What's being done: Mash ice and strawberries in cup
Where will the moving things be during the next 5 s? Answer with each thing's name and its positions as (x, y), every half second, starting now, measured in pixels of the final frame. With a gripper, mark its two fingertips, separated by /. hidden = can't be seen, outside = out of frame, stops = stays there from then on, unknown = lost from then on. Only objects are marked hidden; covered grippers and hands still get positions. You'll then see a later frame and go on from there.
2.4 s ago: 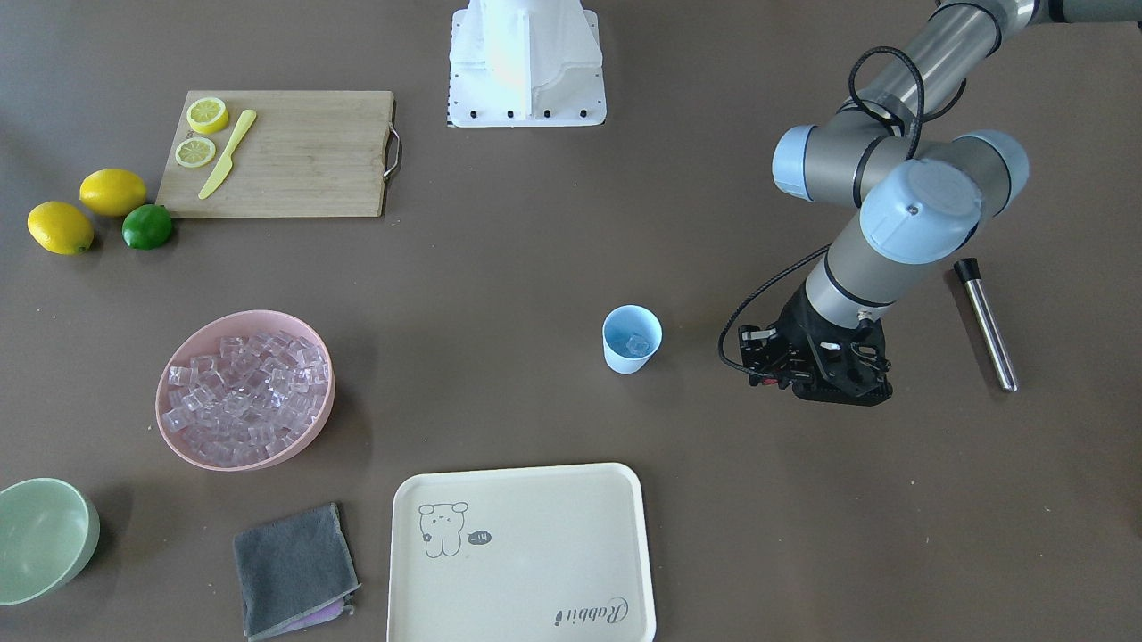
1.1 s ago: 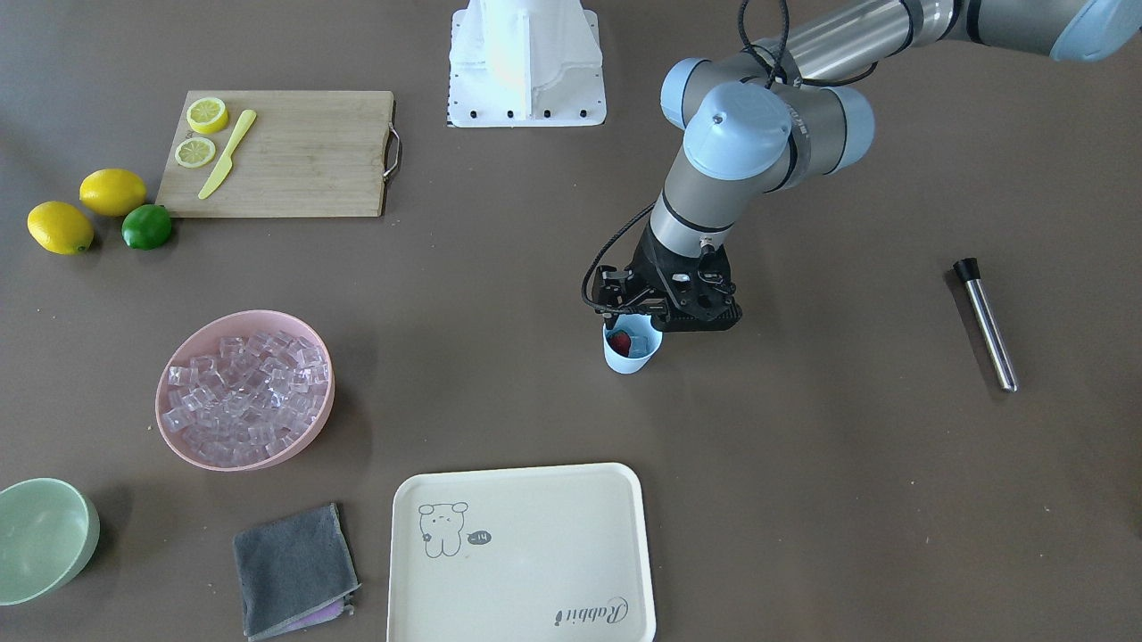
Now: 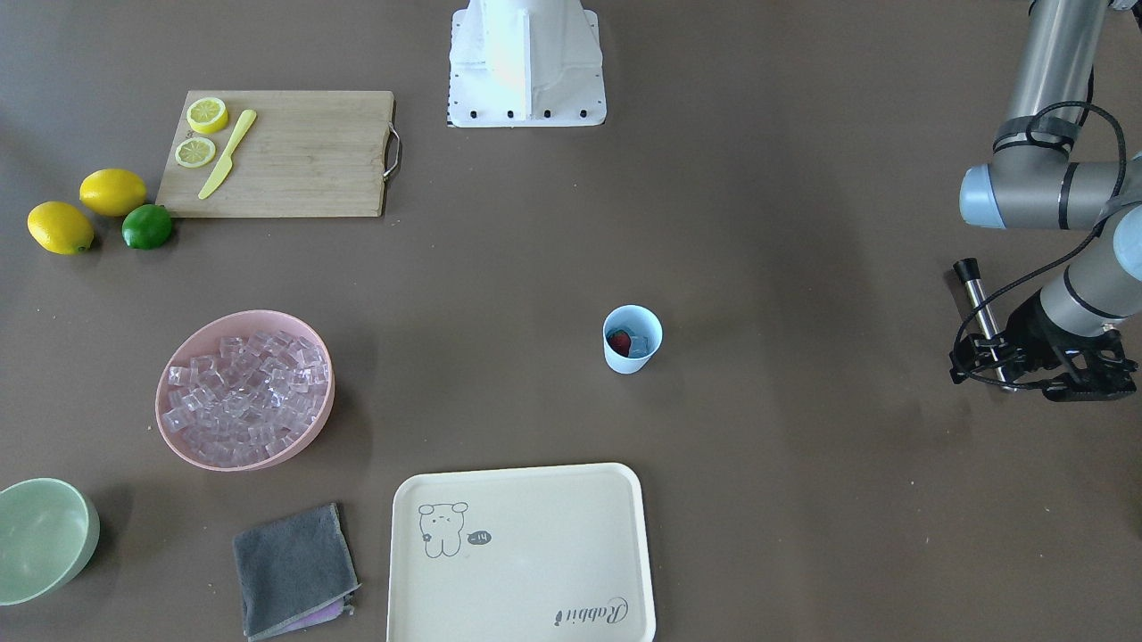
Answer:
steel muddler with black tip: (987, 325) (987, 325) (986, 325) (985, 325) (967, 357) (948, 394) (921, 425) (808, 392) (695, 358) (643, 342) (644, 341)
robot's left gripper: (1000, 379)/(952, 380) (1020, 367)/(974, 369) (1020, 358)/(984, 359) (1006, 358)/(985, 358) (998, 357)/(981, 357) (969, 385)/(949, 381) (954, 469)/(924, 459) (861, 416)/(825, 396) (650, 350)/(623, 331) (653, 355)/(633, 338) (640, 338)/(621, 322)

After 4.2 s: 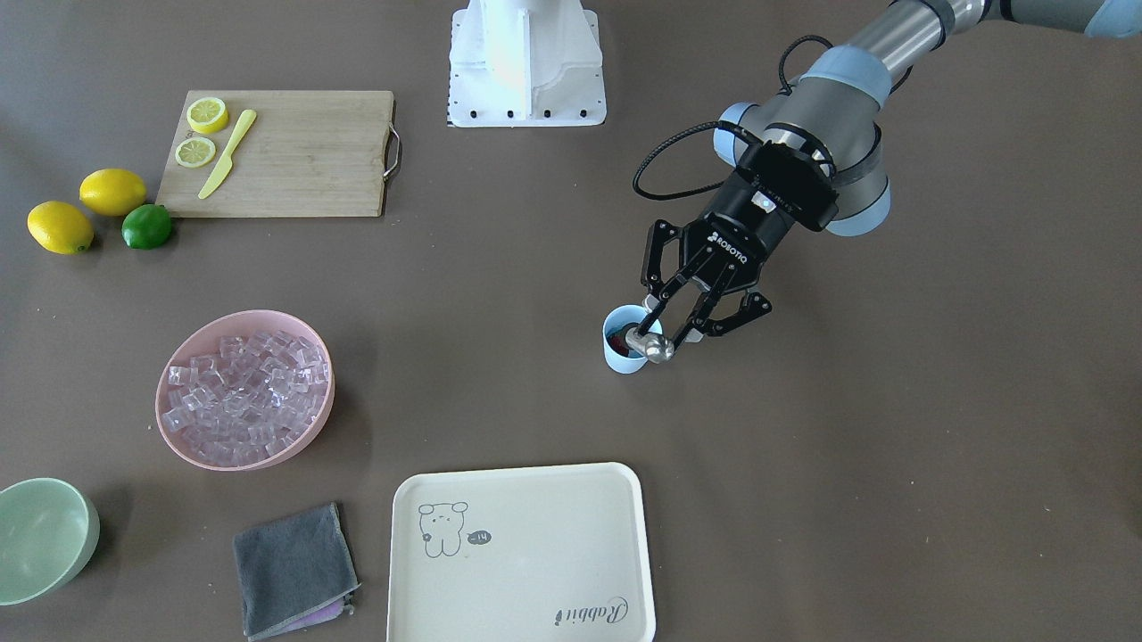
steel muddler with black tip: (642, 342) (644, 341) (645, 340) (646, 339) (722, 341) (807, 344) (881, 342) (934, 330) (988, 318) (997, 316) (997, 316)
robot's left gripper: (656, 360)/(632, 342) (652, 345)/(633, 329) (632, 329)/(614, 313) (658, 347)/(637, 330) (647, 350)/(628, 333) (739, 378)/(714, 363) (945, 365)/(922, 358) (1026, 331)/(1007, 329) (1042, 335)/(1018, 333) outside/(1105, 361) outside

